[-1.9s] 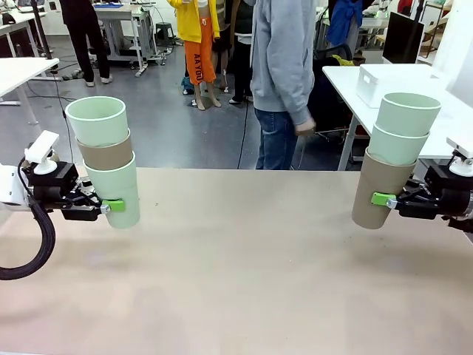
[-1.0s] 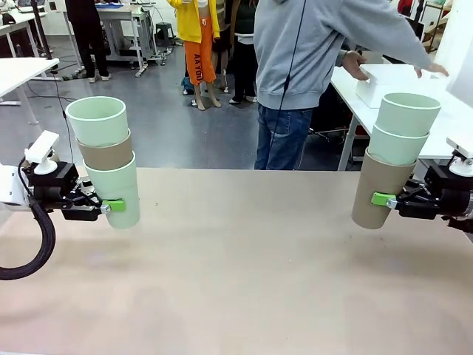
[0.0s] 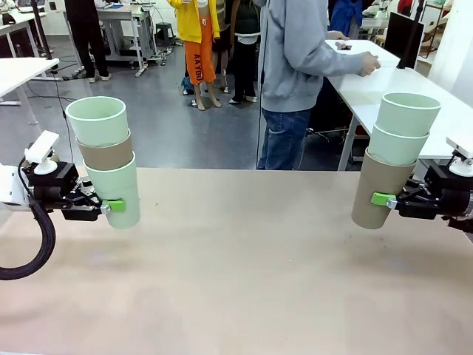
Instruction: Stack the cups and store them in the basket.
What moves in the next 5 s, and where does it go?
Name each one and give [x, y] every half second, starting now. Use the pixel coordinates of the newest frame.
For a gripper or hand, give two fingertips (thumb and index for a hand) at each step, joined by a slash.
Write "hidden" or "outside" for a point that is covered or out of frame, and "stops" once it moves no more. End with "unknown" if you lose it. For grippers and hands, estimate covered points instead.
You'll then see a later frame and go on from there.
white plastic basket: [361, 65] [358, 65] [355, 70] [331, 88] [293, 113] [265, 139] [254, 181] [257, 200] [259, 203] [253, 200] [254, 198]
hand on the left: [377, 57]/[379, 67] [372, 56]/[373, 64] [362, 60]/[363, 69] [311, 75]/[314, 86] [238, 95]/[239, 109] [198, 112]/[200, 124] [179, 151]/[179, 163] [175, 168]/[176, 182] [174, 170]/[176, 183] [169, 165]/[171, 178] [172, 166]/[173, 179]
hand on the right: [347, 38]/[347, 48] [347, 40]/[347, 49] [358, 43]/[356, 52] [355, 58]/[353, 69] [342, 83]/[339, 97] [328, 115]/[326, 128] [329, 158]/[329, 169] [336, 172]/[334, 185] [337, 175]/[336, 187] [333, 171]/[333, 183] [334, 172]/[333, 184]

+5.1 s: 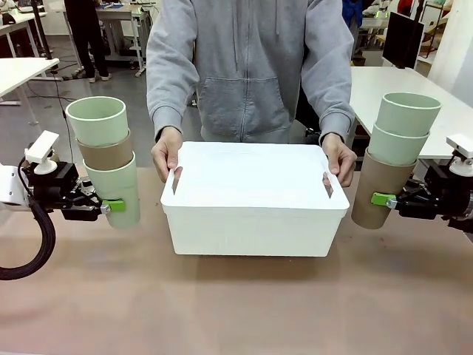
green-brown-green cup stack: [108, 160] [108, 160] [108, 155] [106, 133] [152, 101] [192, 120] [216, 141] [234, 160] [247, 176] [254, 185] [252, 193]
white plastic basket: [254, 198] [253, 196] [252, 194] [251, 196] [248, 193] [248, 192] [247, 192] [247, 191] [249, 189] stops
hand on the left: [172, 166]/[173, 179] [169, 177]/[171, 187] [165, 186]/[170, 193] [165, 187]/[169, 194] [162, 186]/[167, 193] [162, 185]/[168, 192] [162, 185]/[167, 192] [162, 184]/[167, 191] [164, 183]/[169, 189] [166, 183]/[171, 189] [168, 184]/[173, 190]
hand on the right: [334, 172]/[333, 184] [330, 161]/[332, 171] [327, 152]/[330, 162] [327, 154]/[330, 163] [323, 152]/[327, 162] [322, 153]/[325, 162] [321, 153]/[325, 163] [321, 153]/[325, 162] [322, 151]/[326, 161] [324, 150]/[328, 159] [326, 153]/[329, 162]
robot's left gripper: [126, 205]/[136, 182] [126, 205]/[136, 182] [126, 206]/[136, 182] [121, 186]/[132, 165] [152, 147]/[157, 132] [183, 161]/[185, 146] [203, 179]/[202, 165] [221, 192]/[219, 178] [232, 209]/[229, 193] [240, 213]/[236, 195] [242, 216]/[238, 196]

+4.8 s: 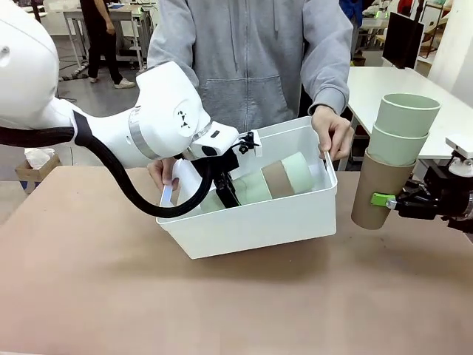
green-brown-green cup stack: [256, 188] [246, 201] [241, 214] [240, 218] [236, 209] [233, 206] [234, 206] [235, 207] [238, 206] [251, 211] [260, 215]
green-green-brown cup stack: [392, 158] [392, 158] [392, 158] [392, 158] [392, 158] [392, 158] [392, 158] [392, 158] [392, 158] [392, 158] [388, 141]
white plastic basket: [251, 188] [253, 193] [255, 193] [255, 191] [248, 185] [244, 182] [245, 182] [247, 183] [243, 181] stops
hand on the left: [167, 183]/[171, 189] [170, 186]/[174, 192] [171, 187]/[176, 192] [171, 183]/[175, 190] [162, 157]/[163, 167] [158, 154]/[160, 165] [159, 153]/[161, 164] [161, 152]/[163, 164] [165, 136]/[164, 149] [169, 127]/[167, 140] [171, 125]/[169, 139]
hand on the right: [325, 149]/[329, 159] [327, 157]/[330, 166] [329, 160]/[331, 168] [330, 158]/[332, 166] [333, 161]/[333, 169] [330, 159]/[331, 168] [331, 159]/[332, 168] [333, 160]/[333, 168] [329, 174]/[329, 182] [326, 187]/[326, 195] [328, 190]/[326, 198]
robot's left gripper: [241, 216]/[238, 197] [243, 215]/[239, 194] [238, 201]/[235, 180] [193, 157]/[197, 136] [84, 137]/[99, 111] [60, 152]/[79, 124] stops

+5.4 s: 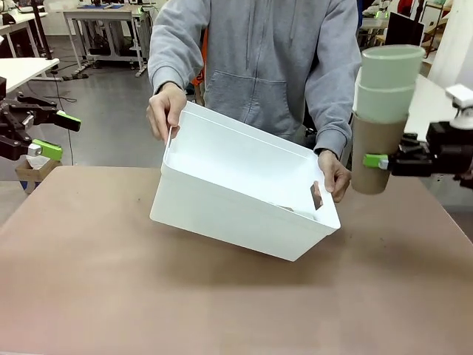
green-brown-green cup stack: [262, 215] [260, 216] [261, 218] [261, 218] [263, 218] [264, 217] [265, 215] [263, 217] [262, 219] [258, 223] [256, 224]
green-green-brown cup stack: [382, 118] [311, 99] [273, 118] [254, 145] [249, 157] [247, 165] [251, 169] [250, 173] [250, 177] [244, 187] [244, 189]
white plastic basket: [242, 183] [240, 185] [239, 185] [240, 186] [242, 186] [243, 186] [244, 185] [243, 186] [242, 188] [237, 192] [236, 194]
hand on the left: [173, 124]/[170, 139] [171, 127]/[169, 141] [170, 129]/[168, 142] [171, 130]/[168, 143] [171, 130]/[169, 143] [172, 130]/[169, 143] [173, 129]/[171, 143] [173, 132]/[170, 145] [173, 134]/[170, 146] [169, 141]/[166, 153] [166, 143]/[164, 155]
hand on the right: [330, 190]/[328, 198] [328, 191]/[327, 199] [328, 192]/[327, 200] [329, 193]/[328, 201] [330, 192]/[329, 200] [331, 191]/[330, 199] [332, 189]/[330, 198] [331, 192]/[330, 200] [330, 194]/[330, 202] [326, 199]/[324, 207] [325, 200]/[324, 209]
robot's right gripper: [356, 142]/[358, 156] [308, 124]/[301, 141] [283, 140]/[273, 159] [270, 158]/[259, 179] [263, 174]/[253, 196] [263, 175]/[254, 196] [265, 178]/[258, 199] [265, 181]/[258, 202] [264, 184]/[257, 206] [259, 190]/[253, 213] [259, 189]/[252, 213]

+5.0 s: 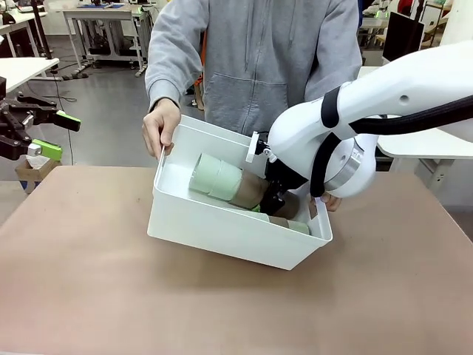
green-brown-green cup stack: [256, 224] [260, 221] [263, 219] [272, 212] [278, 208] [277, 205] [270, 182] [265, 144] [274, 124] [304, 105] [340, 85]
green-green-brown cup stack: [244, 189] [247, 190] [251, 192] [259, 186] [265, 182] [264, 180] [261, 161] [258, 130] [265, 114] [292, 97] [326, 80]
white plastic basket: [236, 194] [239, 192] [242, 190] [248, 186] [253, 184] [252, 181] [246, 161] [248, 130] [262, 114] [293, 96] [329, 78]
hand on the left: [166, 143]/[164, 155] [166, 144]/[165, 156] [167, 144]/[165, 156] [165, 148]/[165, 159] [164, 150]/[165, 161] [164, 146]/[165, 158] [165, 125]/[165, 137] [178, 98]/[177, 110] [199, 89]/[200, 103] [248, 77]/[252, 90] [305, 64]/[311, 75]
hand on the right: [325, 200]/[324, 209] [328, 195]/[327, 204] [330, 190]/[330, 198] [337, 172]/[337, 181] [342, 160]/[342, 169] [341, 159]/[342, 167] [333, 139]/[333, 149] [320, 109]/[320, 119] [318, 89]/[318, 101] [334, 67]/[332, 79] [355, 46]/[353, 57]
robot's right gripper: [259, 189]/[252, 213] [270, 169]/[263, 192] [330, 108]/[326, 125] [398, 79]/[405, 96] [405, 85]/[416, 102] stops

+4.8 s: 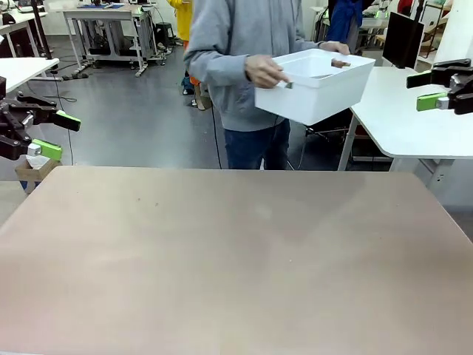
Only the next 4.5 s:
green-brown-green cup stack: [325, 93] [359, 78] [384, 75] [401, 83] [414, 92] stops
green-green-brown cup stack: [311, 87] [346, 73] [370, 71] [387, 79] [401, 88] stops
white plastic basket: [313, 85] [349, 70] [375, 66] [391, 76] [406, 85] [406, 89] stops
hand on the left: [282, 69]/[288, 81] [339, 58]/[345, 68] [384, 57]/[386, 66] [409, 69]/[409, 76] [428, 81]/[426, 89] [431, 89]/[427, 98] [364, 114]/[360, 121] [311, 133]/[306, 139] [308, 131]/[303, 137] [302, 128]/[299, 135]
hand on the right: [345, 53]/[342, 64] [364, 38]/[362, 49] [372, 37]/[370, 46] [377, 50]/[375, 58] [397, 58]/[392, 66] [394, 62]/[390, 70] outside outside outside outside

